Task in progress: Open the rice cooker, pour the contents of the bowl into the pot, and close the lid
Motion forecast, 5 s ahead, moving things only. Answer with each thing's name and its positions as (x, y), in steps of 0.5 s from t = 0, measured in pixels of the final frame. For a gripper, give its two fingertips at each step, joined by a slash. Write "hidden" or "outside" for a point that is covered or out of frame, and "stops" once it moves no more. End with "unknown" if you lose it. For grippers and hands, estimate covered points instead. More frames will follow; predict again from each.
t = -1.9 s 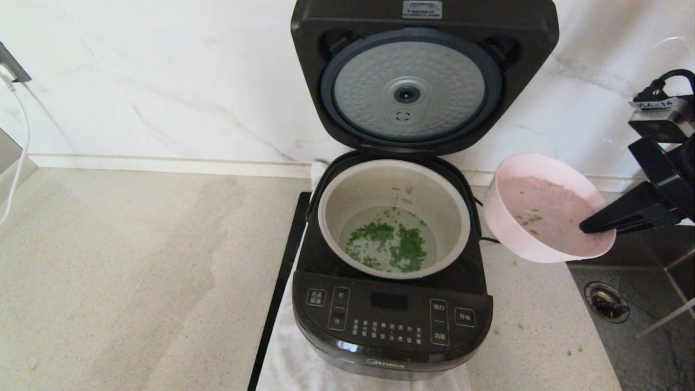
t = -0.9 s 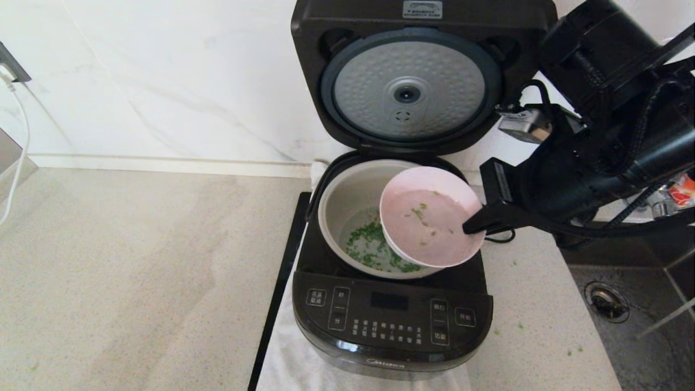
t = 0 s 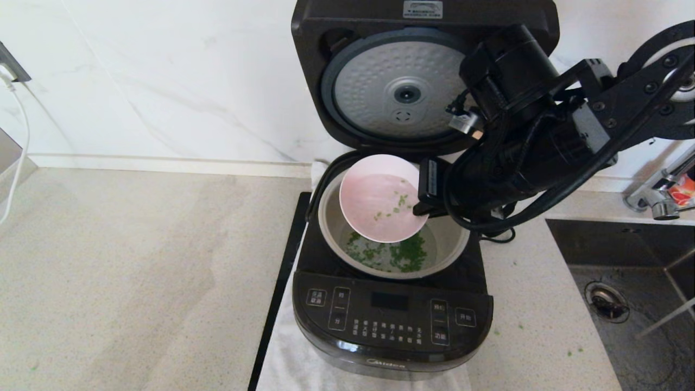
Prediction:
pink bowl: (384, 199) (388, 189) (399, 184) (398, 189) (399, 166) (404, 146) (402, 140) (409, 146) (453, 181) (532, 242) (612, 303)
right gripper: (414, 210)/(419, 214) (414, 199)/(420, 203) (424, 191)/(429, 194) (426, 186)/(433, 188) (431, 167)/(438, 167) (438, 151)/(445, 150) (437, 146)/(444, 145) (449, 149)/(455, 149) (488, 180)/(494, 182) (564, 244)/(570, 248) (640, 309)/(646, 314)

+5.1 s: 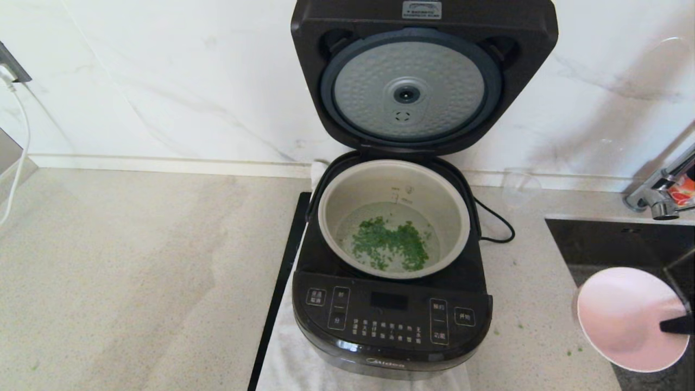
pink bowl: (633, 319) (607, 358) (583, 368) (567, 364) (555, 356) stops
right gripper: (660, 326)/(666, 331) (634, 367)/(639, 373) (609, 379)/(615, 384) (587, 369)/(593, 375) (566, 353)/(572, 358) (594, 305)/(625, 325) outside outside outside outside outside

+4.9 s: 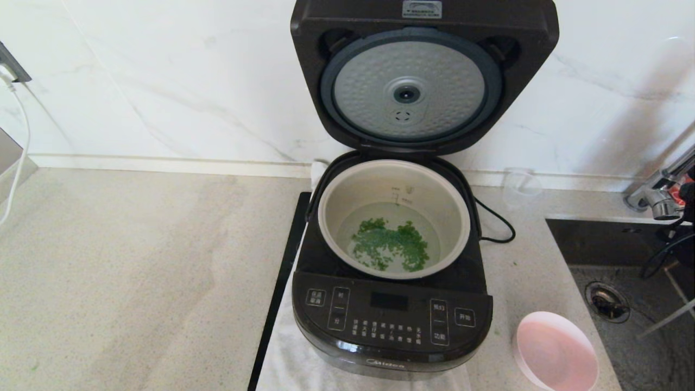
right gripper: outside (675, 193)/(686, 206) (668, 191)/(679, 204) (664, 190)/(675, 203) (660, 188)/(671, 201) (656, 187)/(667, 200) (655, 187)/(666, 199) (645, 178)/(652, 188) (633, 169)/(637, 176) (614, 111)/(616, 117) (593, 45)/(595, 52)

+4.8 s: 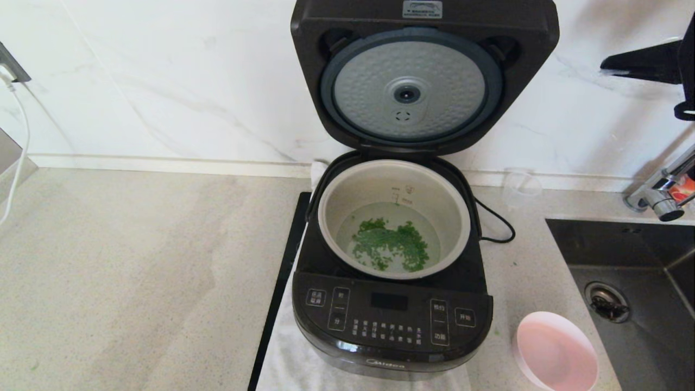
rice cooker lid: (419, 68) (419, 68) (419, 68) (419, 68) (419, 68) (417, 84) (415, 120) (410, 158) (405, 179) (401, 198) (397, 211)
right gripper: (601, 65)/(602, 72) (581, 14)/(586, 24) (548, 1)/(552, 9) (521, 11)/(524, 18) (508, 21)/(512, 28) (514, 33)/(517, 41) (503, 83)/(505, 92) (490, 136)/(491, 147) (476, 166)/(477, 175) (462, 193)/(463, 202) (446, 220)/(447, 229)
left gripper: outside outside outside outside outside outside outside outside outside (231, 39)/(230, 48) (309, 99)/(308, 106)

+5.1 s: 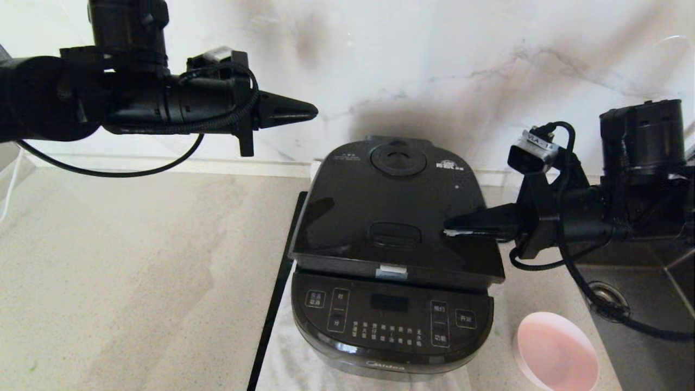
right gripper: (444, 224)/(444, 232) (431, 243)/(431, 251) (425, 249)/(426, 257) (443, 231)/(443, 238) (512, 194)/(513, 201) (596, 159)/(598, 165) outside outside (636, 260)/(637, 267) (557, 295)/(558, 302) (471, 316)/(473, 322)
left gripper: (317, 109)/(316, 115) (343, 148)/(342, 154) (354, 166)/(353, 172) (342, 147)/(341, 153) (243, 131)/(243, 137) (112, 123)/(112, 129) outside outside outside outside outside

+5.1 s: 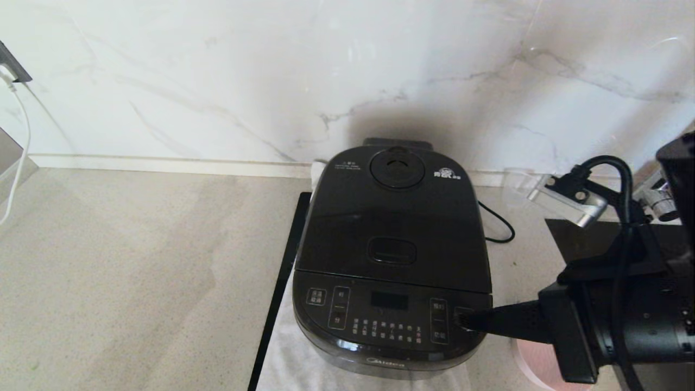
right gripper: (459, 318)/(462, 325) (440, 323)/(442, 330) (441, 321)/(443, 328) (450, 325)/(452, 331) (453, 329)/(456, 335) (456, 326)/(458, 333) (459, 323)/(461, 330) (463, 320)/(465, 327) (464, 320)/(466, 328) (462, 314)/(464, 322) (456, 305)/(458, 314)

